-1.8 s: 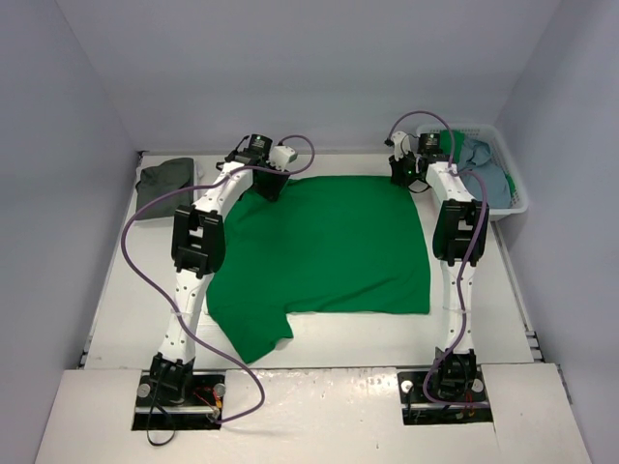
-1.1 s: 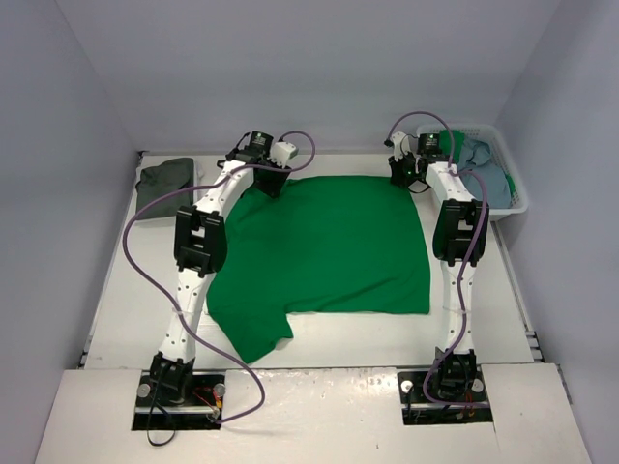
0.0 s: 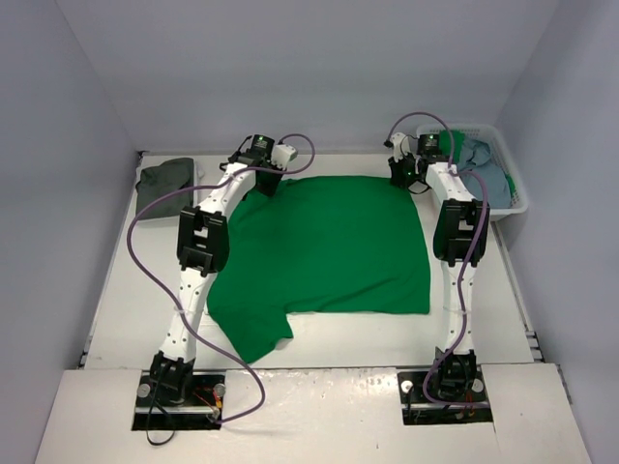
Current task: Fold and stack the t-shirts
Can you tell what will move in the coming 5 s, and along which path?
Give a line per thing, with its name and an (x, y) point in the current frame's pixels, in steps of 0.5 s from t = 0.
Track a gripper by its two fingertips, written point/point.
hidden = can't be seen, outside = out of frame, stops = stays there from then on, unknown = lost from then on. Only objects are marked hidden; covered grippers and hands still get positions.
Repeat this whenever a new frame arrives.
green t-shirt: (313, 254) (312, 254) (312, 255) (312, 255) (312, 254) (312, 258) (311, 264) (311, 269) (310, 274) (311, 278) (311, 279)
robot's left gripper: (271, 195)/(273, 196) (267, 177)/(269, 179) (269, 181)/(271, 182) (269, 187)/(271, 188) (266, 179)/(268, 180) (265, 195)/(267, 196) (263, 209)/(265, 210) (270, 235)/(272, 236) (271, 263)/(273, 265) (268, 282)/(270, 284) (268, 280)/(271, 282)
robot's right gripper: (390, 185)/(391, 184) (385, 192)/(387, 191) (380, 194)/(381, 193) (387, 186)/(389, 185) (391, 177)/(393, 176) (397, 181)/(398, 180) (399, 196)/(401, 194) (400, 201)/(402, 200) (398, 233)/(399, 232) (404, 243)/(406, 240) (411, 243)/(412, 241)

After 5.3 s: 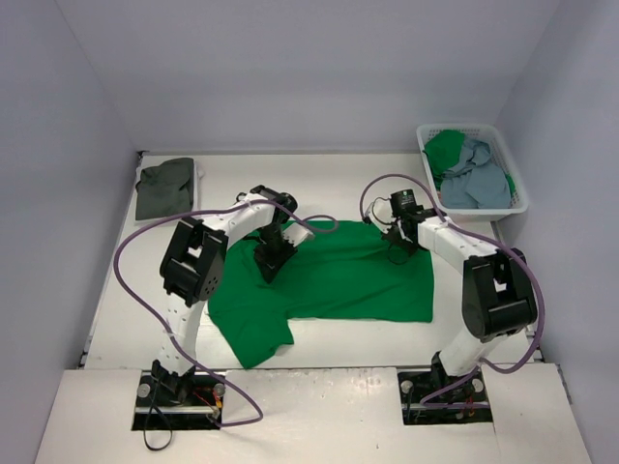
green t-shirt: (311, 279) (311, 279) (311, 279) (311, 279) (311, 279) (311, 279) (311, 279) (311, 277) (311, 274) (310, 263) (308, 245)
robot's left gripper: (267, 280)/(269, 283) (266, 279)/(269, 281) (262, 271)/(264, 273) (241, 242)/(252, 246) (243, 242)/(254, 247) (243, 243)/(254, 248) (243, 244)/(254, 248) (242, 238)/(250, 242) (251, 252)/(253, 253) (248, 240)/(250, 240) (232, 215)/(241, 219)
robot's right gripper: (411, 246)/(413, 243) (412, 264)/(414, 261) (405, 241)/(407, 240) (397, 232)/(399, 231) (404, 239)/(405, 237) (408, 254)/(409, 253) (408, 267)/(409, 266) (404, 254)/(405, 253) (397, 251)/(398, 249) (395, 223)/(396, 222) (395, 227)/(398, 224)

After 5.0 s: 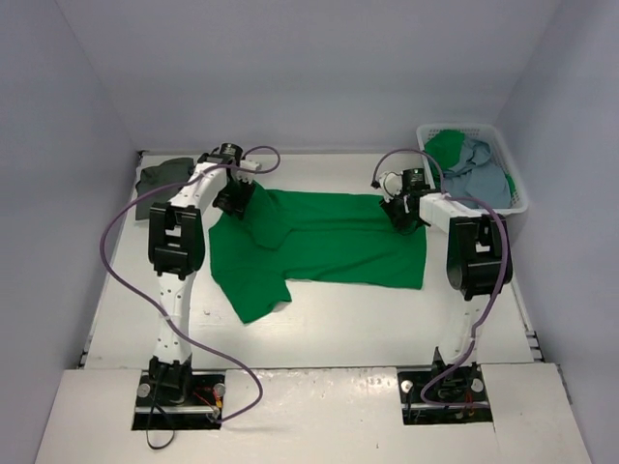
robot's left gripper: (232, 216)/(242, 219) (226, 206)/(236, 210) (232, 284)/(239, 294) (229, 294)/(235, 306) (231, 291)/(237, 303) (233, 293)/(242, 317) (247, 305)/(253, 329) (246, 299)/(252, 320) (250, 308)/(251, 310) (246, 286)/(247, 289) (236, 268)/(237, 271)
robot's right gripper: (394, 225)/(398, 222) (397, 223)/(402, 218) (401, 295)/(408, 278) (409, 303)/(415, 285) (409, 295)/(409, 293) (409, 295)/(409, 293) (408, 295)/(409, 293) (408, 295)/(409, 293) (408, 295)/(409, 293) (405, 290)/(405, 288) (413, 266)/(413, 264)

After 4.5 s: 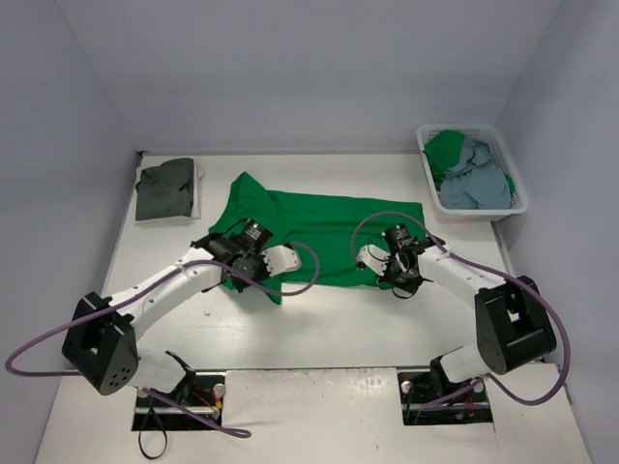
green t-shirt: (309, 241) (311, 235) (312, 228) (314, 224) (315, 220) (316, 218) (317, 216) stops
robot's left gripper: (245, 279)/(246, 281) (235, 266)/(236, 269) (234, 233)/(235, 235) (237, 212)/(238, 214) (242, 195)/(244, 197) (246, 187)/(248, 190) (245, 195)/(250, 203) (234, 184)/(241, 191) (241, 197)/(248, 204) (250, 222)/(252, 225) (251, 230)/(253, 233)
robot's right gripper: (405, 288)/(405, 287) (414, 263)/(415, 261) (415, 254)/(415, 253) (418, 237)/(419, 235) (417, 229)/(418, 228) (417, 222)/(418, 221) (416, 222)/(417, 220) (418, 219)/(423, 214) (422, 195)/(425, 194) (395, 216)/(396, 215) (386, 224)/(387, 223)

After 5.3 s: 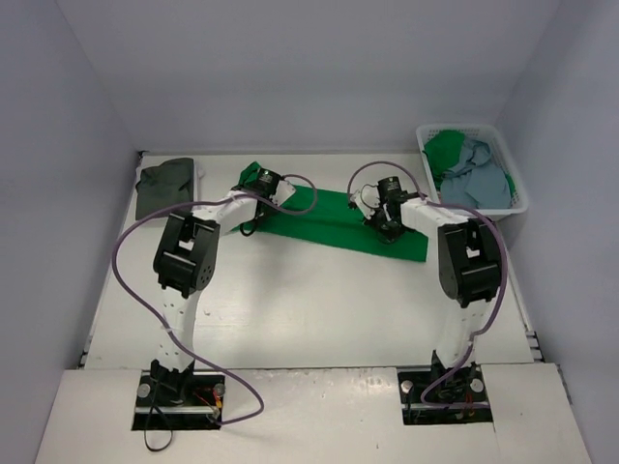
green t-shirt: (325, 217) (327, 252) (319, 266) (316, 265) (315, 265) (315, 265) (315, 265) (315, 265) (315, 265) (314, 263) (308, 261)
robot's left gripper: (245, 216)/(251, 221) (253, 209)/(258, 215) (258, 188)/(262, 194) (254, 180)/(263, 190) (233, 151)/(249, 164) (222, 213)/(236, 228) (241, 223)/(252, 235) (263, 223)/(272, 231) (278, 221)/(286, 227) (285, 213)/(292, 218) (288, 207)/(301, 215)
robot's right gripper: (384, 238)/(385, 236) (348, 299)/(348, 297) (323, 328)/(323, 326) (314, 308)/(314, 299) (335, 303)/(335, 291) (333, 309)/(332, 305) (329, 323)/(329, 320) (336, 327)/(336, 324) (336, 327)/(336, 325) (325, 328)/(325, 326) (300, 326)/(300, 324)

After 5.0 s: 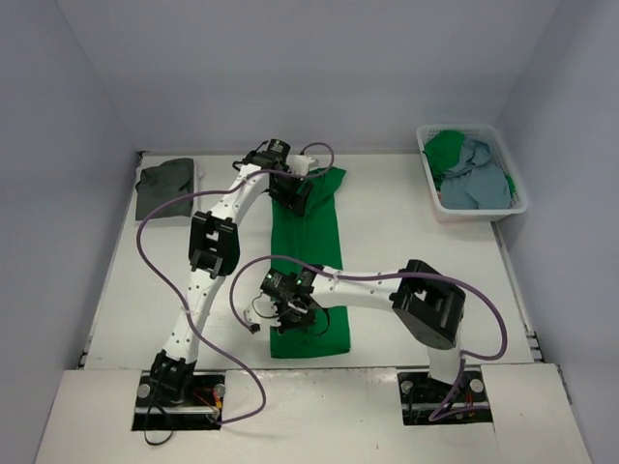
green t-shirt: (308, 261) (306, 260) (306, 260) (306, 260) (306, 260) (306, 260) (306, 260) (306, 260) (306, 259) (308, 252) (308, 235)
robot's left gripper: (288, 207)/(301, 216) (279, 201)/(296, 211) (231, 170)/(252, 184) (198, 219)/(222, 238) (194, 223)/(218, 239) (196, 224)/(220, 239) (202, 226)/(225, 240) (206, 223)/(228, 237) stops
robot's right gripper: (301, 326)/(300, 324) (297, 317)/(296, 311) (299, 308)/(298, 299) (321, 339)/(314, 315) (313, 355)/(302, 329) (311, 364)/(299, 338) (303, 358)/(295, 341) (295, 353)/(292, 346) (293, 349)/(292, 347) (303, 327)/(303, 325) (301, 278)/(300, 276)

